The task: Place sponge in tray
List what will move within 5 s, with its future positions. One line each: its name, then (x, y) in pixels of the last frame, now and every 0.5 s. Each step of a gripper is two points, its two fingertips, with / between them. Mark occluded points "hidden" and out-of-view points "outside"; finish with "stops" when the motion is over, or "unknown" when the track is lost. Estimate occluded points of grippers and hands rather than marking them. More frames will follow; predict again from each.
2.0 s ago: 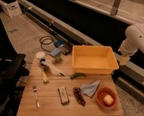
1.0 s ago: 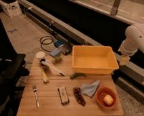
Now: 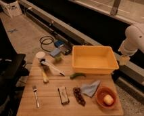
robot's right gripper: (122, 65)/(120, 52) (120, 64)/(117, 50) (106, 63)/(100, 49) (104, 63)/(99, 49) (104, 60)/(98, 48) (91, 55)/(84, 45) (78, 52)/(71, 41) (78, 52)/(71, 41) (73, 50)/(66, 39) (61, 49)/(53, 38) (56, 50)/(48, 41)

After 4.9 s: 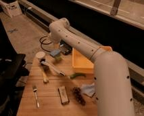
blue sponge: (55, 53) (55, 53) (55, 53) (55, 53) (55, 53) (55, 53) (56, 53) (56, 53) (56, 53) (57, 50) (60, 47)
robot's right gripper: (56, 50)/(48, 40) (57, 51)/(48, 41) (57, 51)/(48, 41) (56, 54)/(49, 45) (57, 57)/(50, 48) (57, 57)/(49, 49) (57, 57)/(50, 49) (57, 57)/(51, 51) (55, 55)/(54, 54) (55, 53)/(54, 52) (58, 48)/(58, 47)

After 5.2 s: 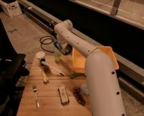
blue sponge: (62, 45) (76, 45) (85, 51) (87, 54) (91, 54) (94, 55) (95, 57) (95, 58) (95, 58) (96, 60) (97, 61)
robot's right gripper: (62, 46)/(62, 46) (75, 46)/(75, 45) (85, 52)/(85, 51) (85, 55)/(85, 54) (88, 55)/(88, 54) (94, 55)/(94, 54) (93, 57)/(93, 56) (93, 58)/(93, 57) (94, 57)/(94, 57) (94, 61)/(96, 55) (94, 64)/(98, 54)

